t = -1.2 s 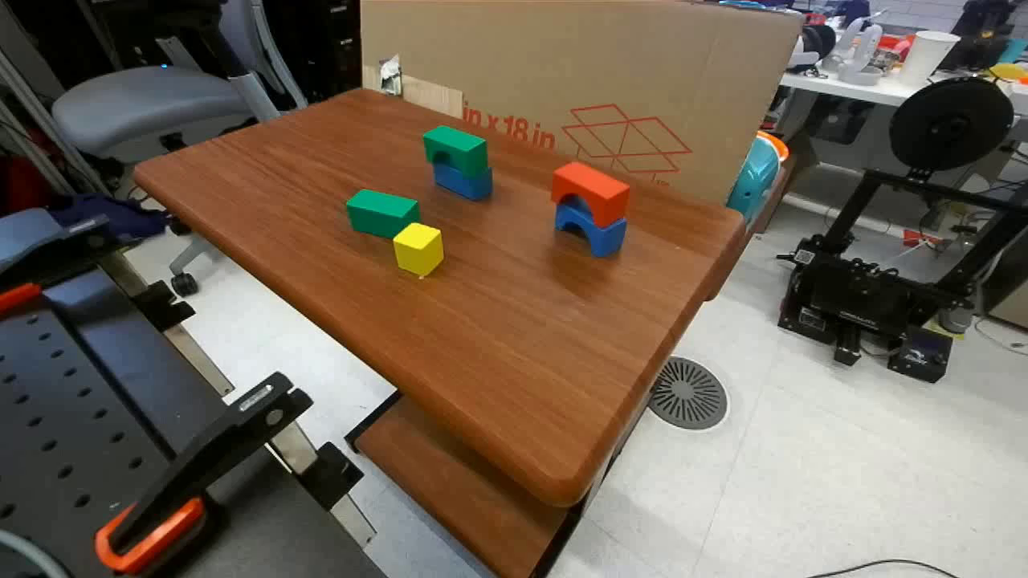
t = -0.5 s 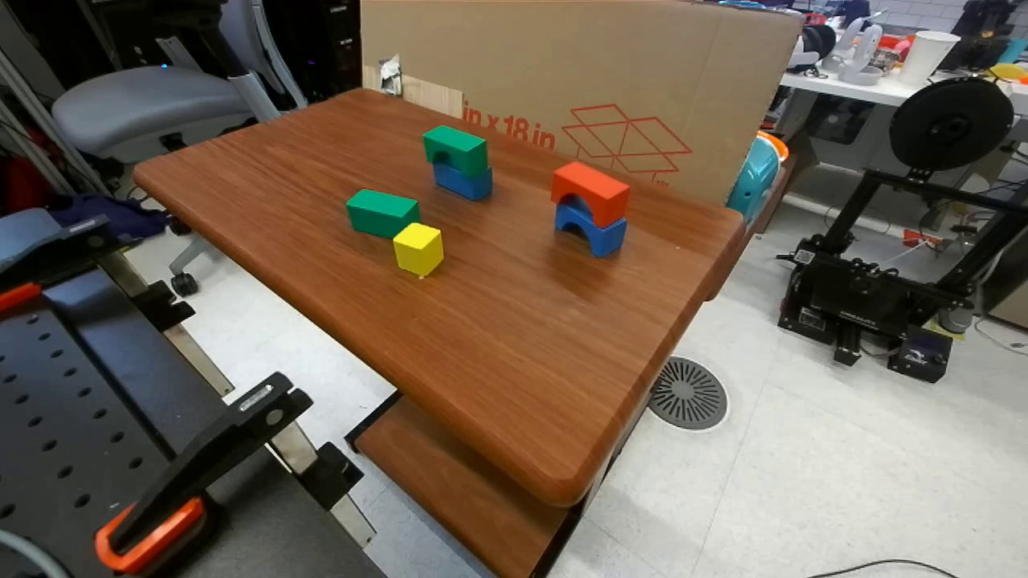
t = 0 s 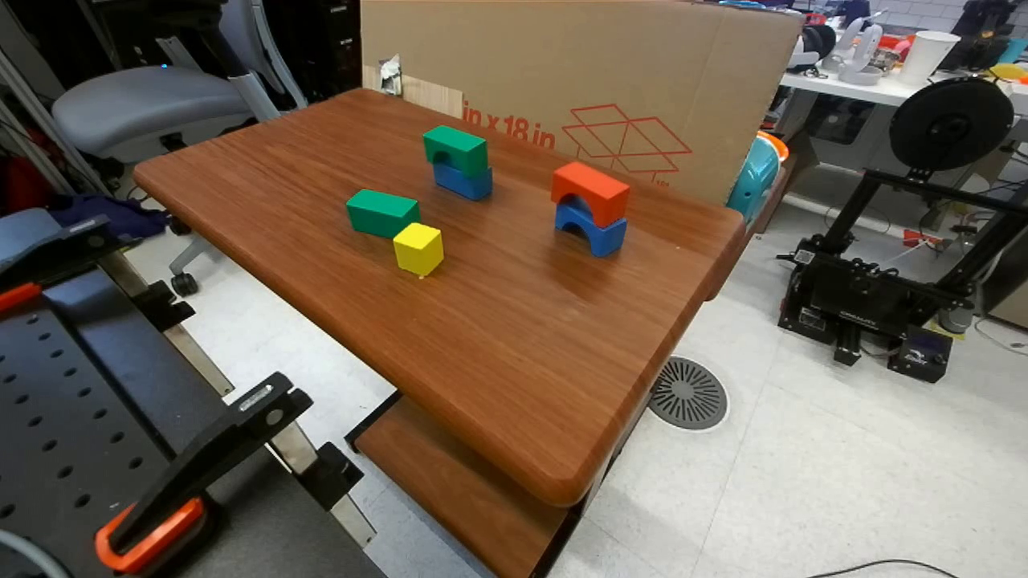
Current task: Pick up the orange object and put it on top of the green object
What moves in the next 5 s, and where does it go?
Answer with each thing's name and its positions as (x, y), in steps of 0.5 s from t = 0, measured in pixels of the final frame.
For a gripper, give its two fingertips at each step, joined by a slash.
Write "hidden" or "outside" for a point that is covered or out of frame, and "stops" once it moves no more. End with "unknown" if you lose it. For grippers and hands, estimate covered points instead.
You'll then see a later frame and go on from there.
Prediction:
orange arch block: (589, 193) (589, 193) (589, 193) (589, 193) (589, 193) (589, 193) (589, 193) (590, 193) (590, 183) (558, 150) (500, 157)
gripper: outside outside outside outside (637, 100)/(540, 66) (648, 161)/(551, 129) (641, 192)/(547, 165) (624, 203)/(555, 184) (630, 198)/(561, 180) (590, 155)/(518, 140) (506, 156)/(436, 147)

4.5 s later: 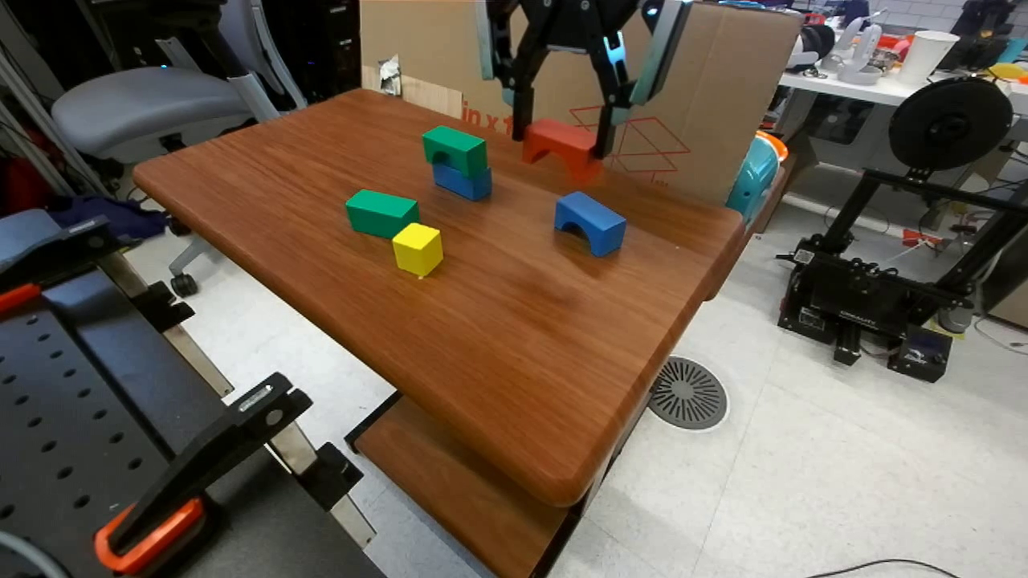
orange arch block: (562, 149) (504, 156) (445, 163) (410, 173) (403, 181) (391, 187) (375, 186) (370, 182) (372, 181) (377, 184) (380, 187)
gripper: (596, 156)/(523, 142) (511, 156)/(441, 146) (458, 161)/(390, 153) (441, 174)/(372, 169) (438, 182)/(369, 181) (422, 182)/(352, 182) (406, 184)/(335, 184) (401, 179)/(331, 179) (402, 177)/(333, 177) (405, 180)/(338, 179) (411, 183)/(343, 181)

